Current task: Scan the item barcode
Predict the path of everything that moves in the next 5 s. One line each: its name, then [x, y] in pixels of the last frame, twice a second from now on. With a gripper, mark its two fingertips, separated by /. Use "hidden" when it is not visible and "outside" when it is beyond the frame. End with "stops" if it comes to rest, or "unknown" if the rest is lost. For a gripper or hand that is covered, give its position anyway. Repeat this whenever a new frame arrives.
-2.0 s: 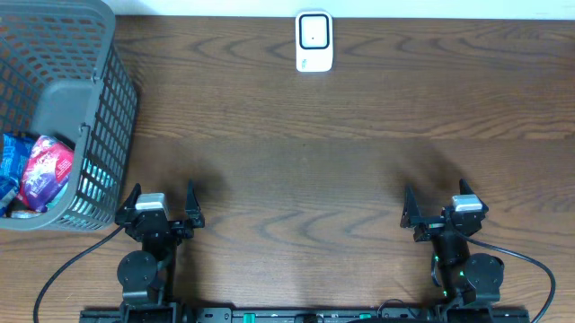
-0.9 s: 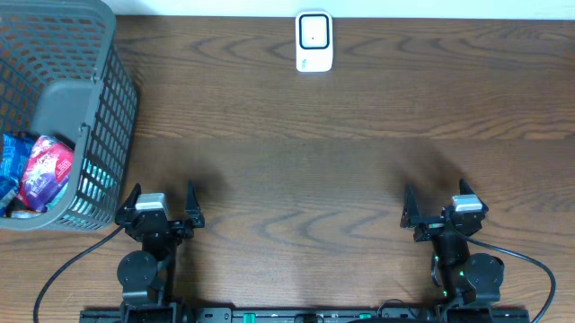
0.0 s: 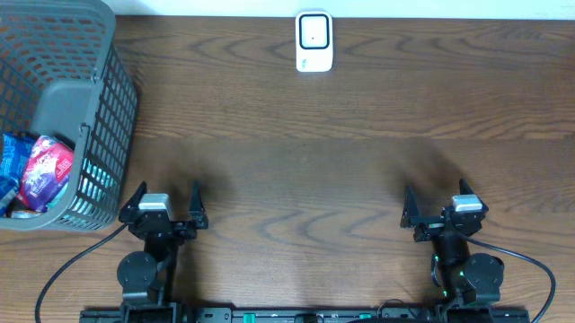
red and purple packet: [46, 173] hidden hidden [46, 173] [46, 173] [46, 173] [46, 173] [45, 172] [28, 122] [94, 37] [205, 65]
blue cookie pack: [11, 172] hidden hidden hidden [11, 172] hidden [11, 172] [11, 172] [29, 167] [34, 166] hidden
left gripper: [145, 182]/[197, 180] [112, 124]/[163, 121] [80, 66]/[130, 62] [31, 22]/[79, 22] [15, 100]/[51, 88] [40, 130]/[73, 115] [41, 157]/[71, 146] [43, 159]/[66, 150] [16, 117]/[35, 103] [74, 40]/[91, 44] [186, 62]/[208, 71]

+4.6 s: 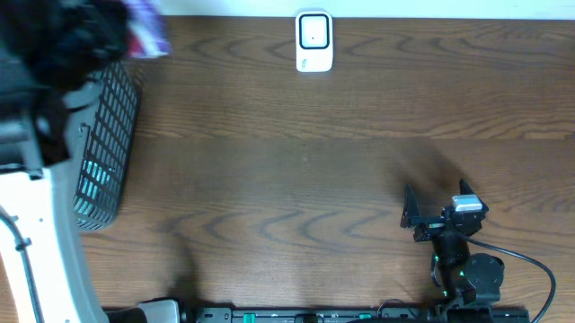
red and purple packet: [137, 25] [222, 74] [307, 124] stops
teal packet: hidden hidden hidden hidden hidden hidden hidden hidden [54, 159] [98, 126] [172, 70]
left gripper: [117, 22]/[131, 40] [204, 71]/[227, 79] [291, 120]/[323, 117] [106, 54]/[142, 53] [36, 59]/[71, 59] [43, 112]/[72, 112] [51, 164]/[73, 164] [56, 178]/[72, 178] [52, 162]/[65, 159] [95, 118]/[104, 122] [172, 63]/[176, 84]

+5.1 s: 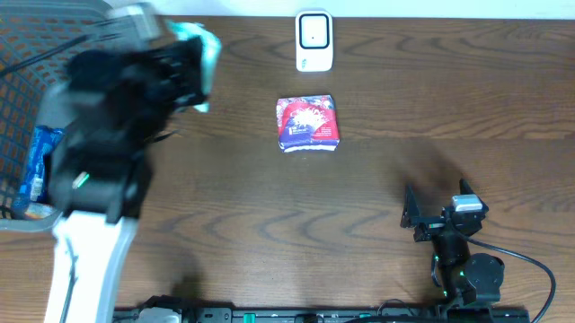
red and purple packet: [307, 124] [307, 124] [307, 124] [307, 124] [315, 124] [321, 125] stops
teal packet: [196, 61] [240, 104] [263, 105] [265, 97] stops
left gripper: [196, 54]/[199, 79] [236, 100]/[248, 109] [245, 110]/[269, 117] [253, 115]/[282, 124] [276, 121]/[296, 126] [273, 98]/[295, 104] [122, 59]/[156, 79] [34, 104]/[68, 116] [26, 159]/[55, 157] [34, 176]/[61, 171] [42, 193]/[67, 185]

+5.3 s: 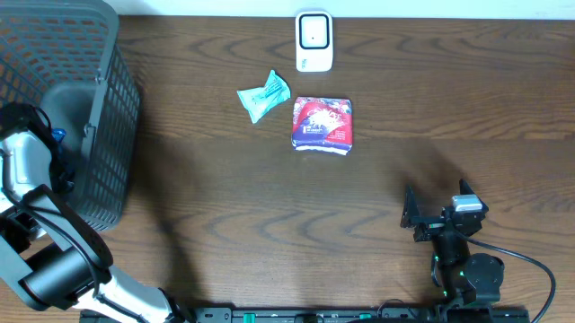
small orange and white pack: hidden hidden [93, 164] [183, 87] hidden [283, 119] stops
left gripper: [43, 196]/[68, 187] [47, 201]/[63, 192] [84, 164]/[98, 161] [177, 85]/[186, 99] [250, 93]/[261, 103] [277, 127]/[303, 133] [261, 88]/[287, 95] [45, 63]/[83, 76] [31, 148]/[57, 144] [34, 165]/[62, 159] [36, 170]/[61, 164]

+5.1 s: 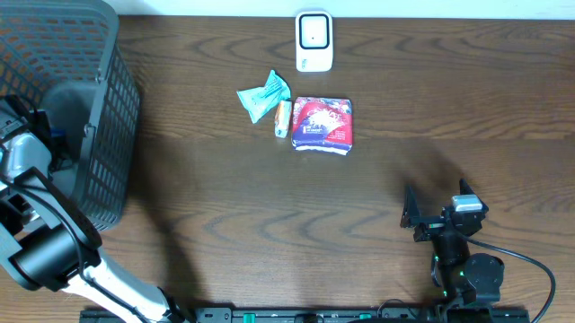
blue cookie pack: [38, 169] [28, 127] [7, 27] [243, 55] [334, 92] [352, 103] [362, 113] [367, 118] stops
left gripper: [36, 170]/[61, 165] [26, 134]/[44, 129] [4, 49]/[22, 45] [236, 61]/[243, 77] [327, 95]/[340, 102] [346, 107]/[360, 114] [313, 118]/[329, 128] [246, 125]/[263, 140] [203, 125]/[220, 147] [201, 118]/[216, 145] [201, 118]/[216, 145]
right gripper: [409, 186]/[463, 179] [409, 186]/[463, 179] [409, 186]/[463, 179] [409, 186]/[463, 179] [409, 186]/[463, 179] [409, 186]/[463, 179] [409, 186]/[463, 179] [409, 186]/[463, 179] [405, 185]/[458, 176] [404, 175]/[458, 160] [395, 142]/[428, 128]

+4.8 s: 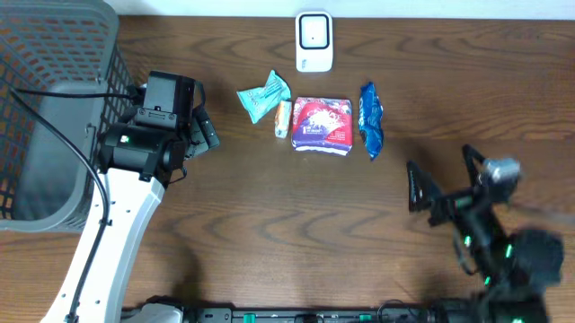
blue cookie pack: [370, 120] [370, 120] [370, 120] [371, 120] [389, 123] [412, 120] [408, 126] [403, 121] [399, 117] stops
right gripper: [411, 162]/[466, 145] [372, 111]/[370, 102] [367, 111]/[372, 91] [364, 117]/[376, 109] [376, 118]/[392, 116] [393, 110]/[408, 103] [401, 78]/[402, 55] [400, 92]/[402, 70] [399, 107]/[402, 85] [399, 105]/[401, 82] [386, 86]/[394, 61]

